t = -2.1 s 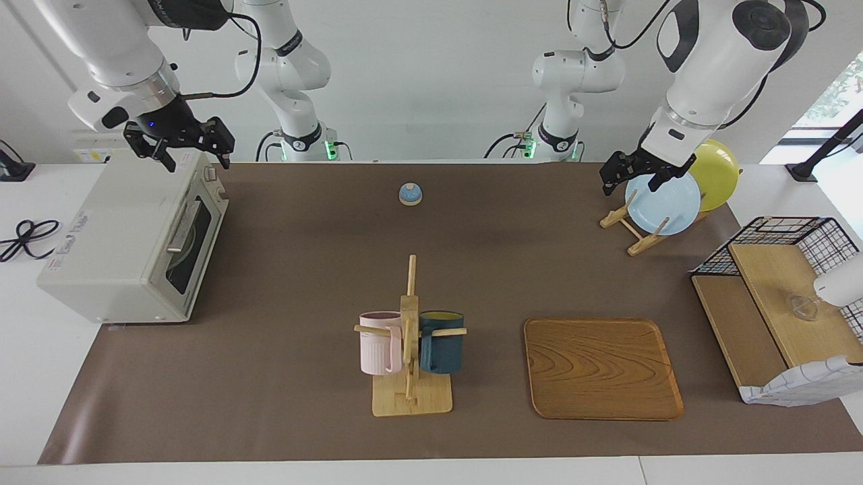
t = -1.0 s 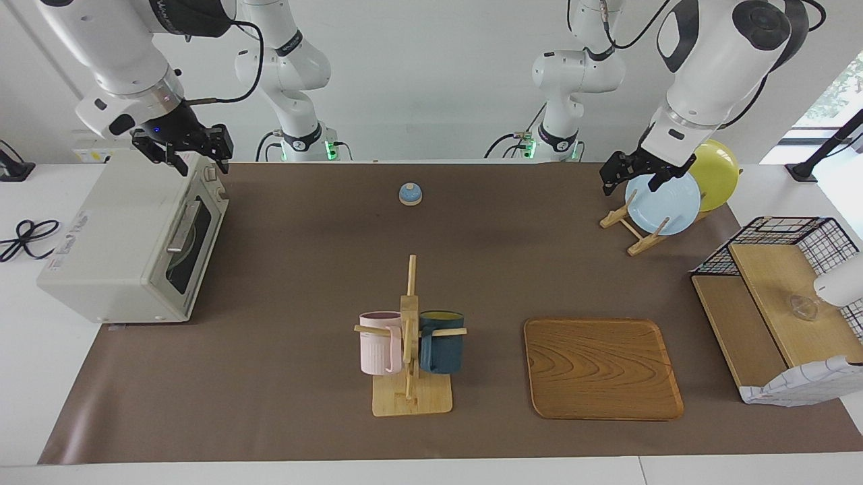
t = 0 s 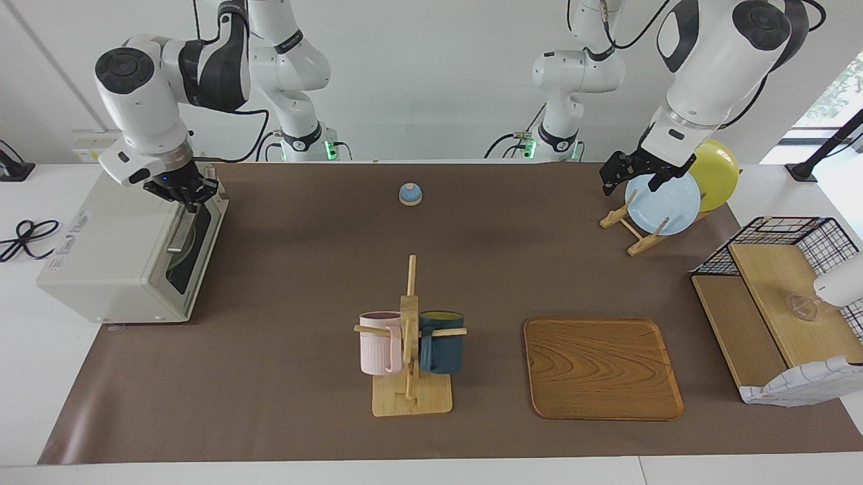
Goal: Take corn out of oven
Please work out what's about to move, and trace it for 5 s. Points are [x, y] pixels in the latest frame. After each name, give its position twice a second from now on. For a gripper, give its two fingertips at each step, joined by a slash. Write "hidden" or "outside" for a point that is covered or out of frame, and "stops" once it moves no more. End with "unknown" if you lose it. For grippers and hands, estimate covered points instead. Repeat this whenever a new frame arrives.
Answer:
oven door with glass window: [193, 249] [193, 249] [195, 249] [208, 251] [230, 258] [236, 264] stops
pale green plate: hidden hidden hidden [179, 241] [181, 242] [188, 244] [191, 245] [192, 246] [193, 247] [193, 244] [225, 247]
yellow corn cob: hidden hidden hidden [174, 238] [186, 239] [197, 241] [199, 242] [200, 244] [200, 244] [197, 243] [218, 244]
robot's right gripper: [191, 209]/[192, 209] [184, 213]/[184, 213] [188, 216]/[188, 216] [225, 227]/[226, 227] [265, 259]/[265, 259] [274, 269]/[274, 269] [283, 262]/[283, 262] [240, 239]/[250, 239] [228, 238]/[240, 239] [227, 241]/[236, 241] [249, 239]/[250, 239]

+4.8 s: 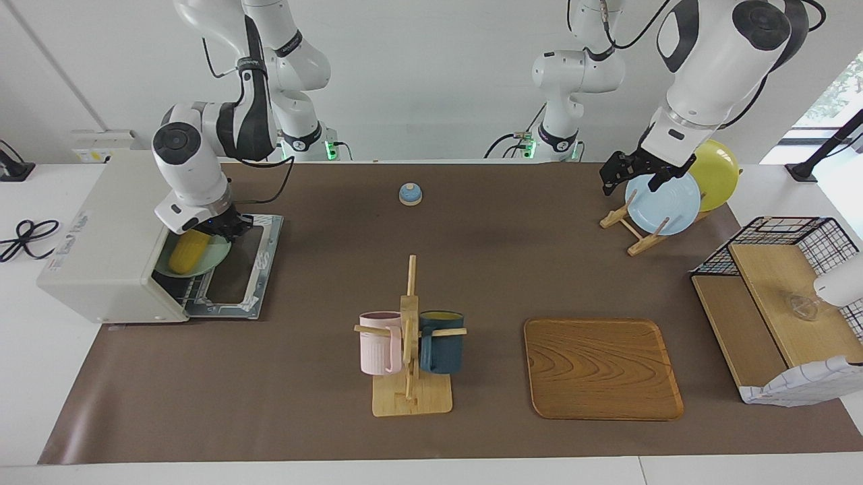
oven door with glass window: [236, 265] [236, 265] [236, 265] [236, 265] [236, 265] [236, 265] [236, 265] [236, 265] [236, 265] [224, 258] [204, 250]
pale green plate: [193, 245] [257, 249] [359, 246] [398, 254] [405, 261] stops
yellow corn cob: [191, 244] [246, 244] [348, 240] [389, 247] [405, 259] stops
robot's left gripper: [611, 190]/[653, 186] [611, 190]/[653, 186] [611, 190]/[653, 186] [611, 190]/[653, 186] [612, 191]/[654, 187] [601, 195]/[644, 192] [508, 196]/[550, 204] [432, 208]/[469, 221] [395, 232]/[428, 247] [401, 256]/[435, 270] [395, 252]/[428, 266]
robot's right gripper: [230, 240]/[231, 240] [288, 234]/[289, 234] [397, 236]/[399, 236] [441, 250]/[442, 250] [424, 258]/[435, 259] [336, 263]/[336, 263] [296, 262]/[296, 262] [281, 260]/[282, 260] [275, 261]/[275, 261] [263, 246]/[264, 246] [207, 222]/[207, 222]

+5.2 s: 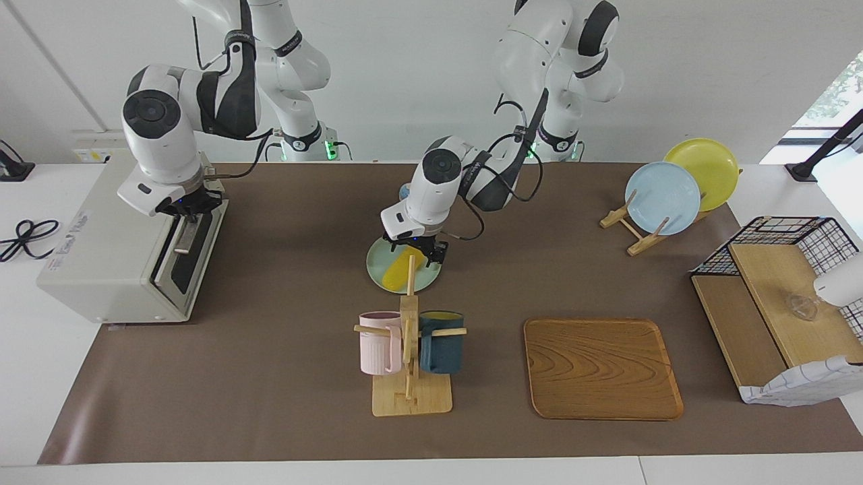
yellow corn cob: [405, 263] [405, 263] [407, 266] [425, 270] [533, 302] [592, 331] [608, 364] [608, 373] [597, 372] stops
robot's left gripper: [393, 251]/[426, 265] [395, 253]/[428, 266] [400, 257]/[419, 264] [415, 258]/[436, 264] [520, 288]/[542, 288] [583, 323]/[606, 320] [593, 358]/[614, 352] [592, 367]/[612, 362] [582, 366]/[618, 358] [603, 325]/[642, 316] [626, 240]/[669, 233]
robot's right gripper: [191, 218]/[192, 218] [187, 193]/[187, 193] [187, 156]/[196, 155] [177, 161]/[225, 158] [176, 165]/[227, 164] [184, 163]/[235, 162] [183, 163]/[234, 162] [181, 163]/[232, 162] [167, 161]/[218, 162] [171, 161]/[222, 162] [177, 164]/[227, 164]

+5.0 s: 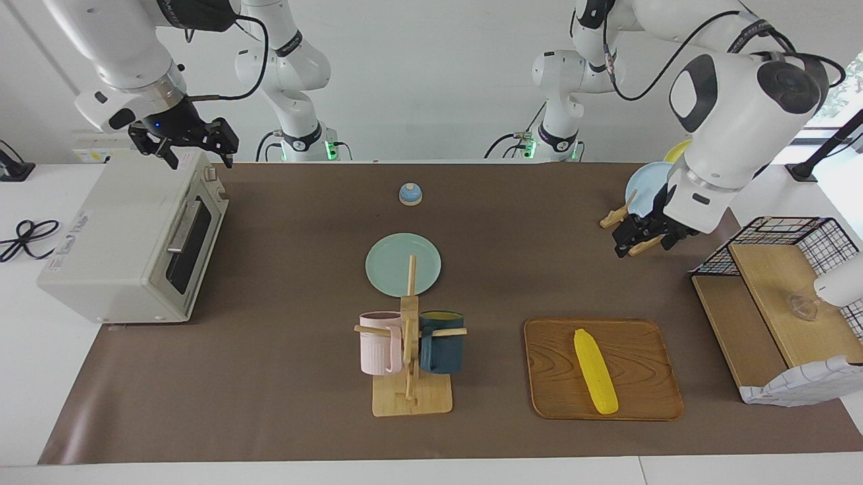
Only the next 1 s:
robot's left gripper: [625, 248]/[668, 241] [627, 167]/[670, 161] [611, 171]/[653, 166]

